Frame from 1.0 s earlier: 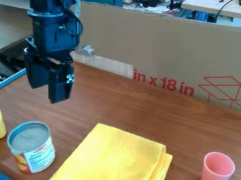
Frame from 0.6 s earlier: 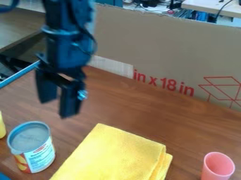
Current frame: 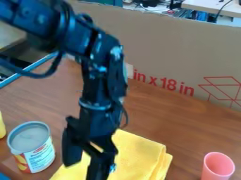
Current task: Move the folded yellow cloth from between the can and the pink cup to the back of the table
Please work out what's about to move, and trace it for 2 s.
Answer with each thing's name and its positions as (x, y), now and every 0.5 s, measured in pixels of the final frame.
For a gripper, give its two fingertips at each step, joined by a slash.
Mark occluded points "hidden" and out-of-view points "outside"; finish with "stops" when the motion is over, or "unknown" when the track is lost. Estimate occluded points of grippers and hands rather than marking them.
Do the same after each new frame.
folded yellow cloth: (112, 171) (115, 166) (129, 141) (143, 116) (139, 113)
black robot gripper: (72, 164)/(95, 179) (73, 174)/(99, 175) (92, 144)/(116, 149) (112, 115)/(133, 124) (106, 102)/(127, 112)

